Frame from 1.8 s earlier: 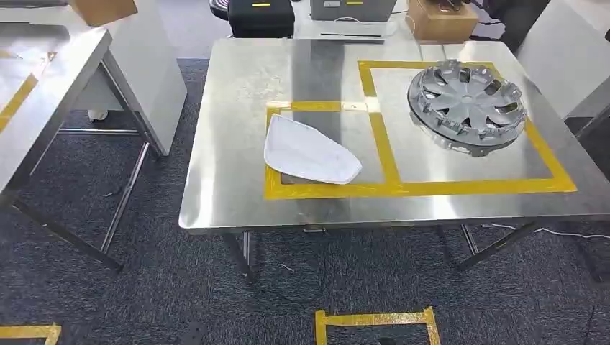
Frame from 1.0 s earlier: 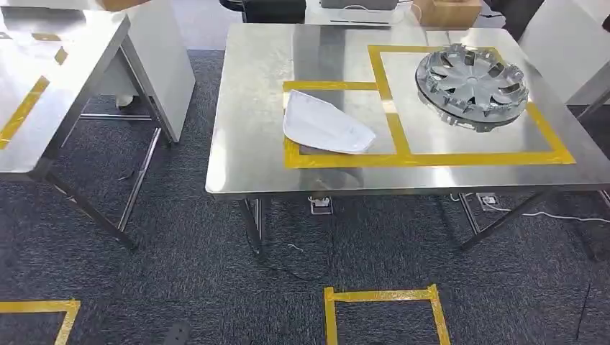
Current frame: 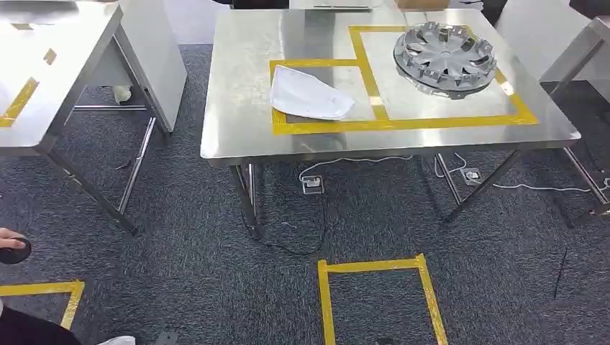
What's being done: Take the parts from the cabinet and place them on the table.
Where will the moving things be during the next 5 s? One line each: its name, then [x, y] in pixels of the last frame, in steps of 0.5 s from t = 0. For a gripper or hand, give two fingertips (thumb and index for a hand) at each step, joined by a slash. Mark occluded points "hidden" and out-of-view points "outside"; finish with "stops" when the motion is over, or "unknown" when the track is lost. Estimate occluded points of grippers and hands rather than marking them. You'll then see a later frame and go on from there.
human hand on the right: [25, 245]/[25, 236] [21, 231]/[21, 224] [28, 201]/[26, 193] [48, 181]/[46, 175] [87, 152]/[81, 147] [100, 139]/[94, 133] [110, 131]/[103, 125] [102, 134]/[96, 128] [65, 151]/[59, 146] [31, 168]/[25, 163] outside
human hand on the left: outside outside outside outside [4, 305]/[0, 314] outside [25, 277]/[10, 290] outside outside outside outside

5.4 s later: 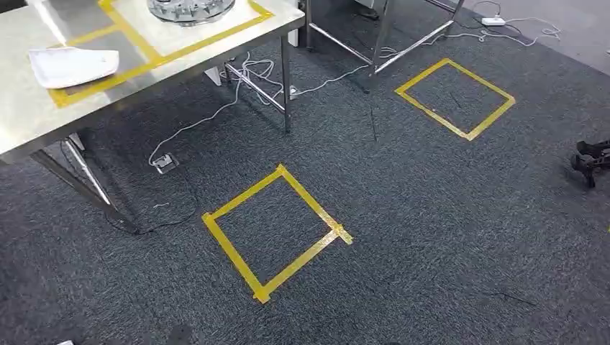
left gripper: [182, 327]/[179, 334] [180, 327]/[177, 334] [178, 328]/[175, 335] [178, 330]/[175, 336] [176, 331]/[173, 338] [165, 332]/[162, 339] [164, 325]/[161, 332] [180, 329]/[177, 335] [186, 328]/[184, 335] stops
left five-fingered robot hand: outside outside [567, 56]/[539, 72] [493, 35]/[470, 53] [421, 17]/[403, 36] [356, 6]/[342, 26] [294, 5]/[283, 27] [227, 11]/[220, 36] [161, 21]/[157, 48] [78, 45]/[79, 75] [19, 52]/[23, 85]
right five-fingered robot hand: outside outside [580, 44]/[582, 58] [503, 23]/[506, 36] [441, 7]/[445, 18] outside outside [227, 2]/[234, 7] [160, 9]/[169, 15] [73, 30]/[85, 37] [13, 38]/[27, 44]

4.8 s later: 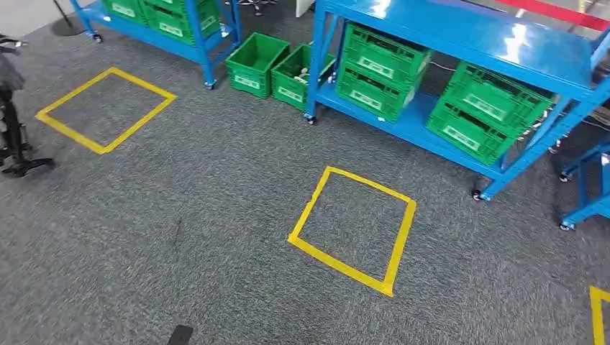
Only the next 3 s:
left gripper: [184, 327]/[181, 334] [197, 330]/[194, 336] [196, 329]/[194, 336] [196, 328]/[193, 335] [189, 326]/[186, 333] stops

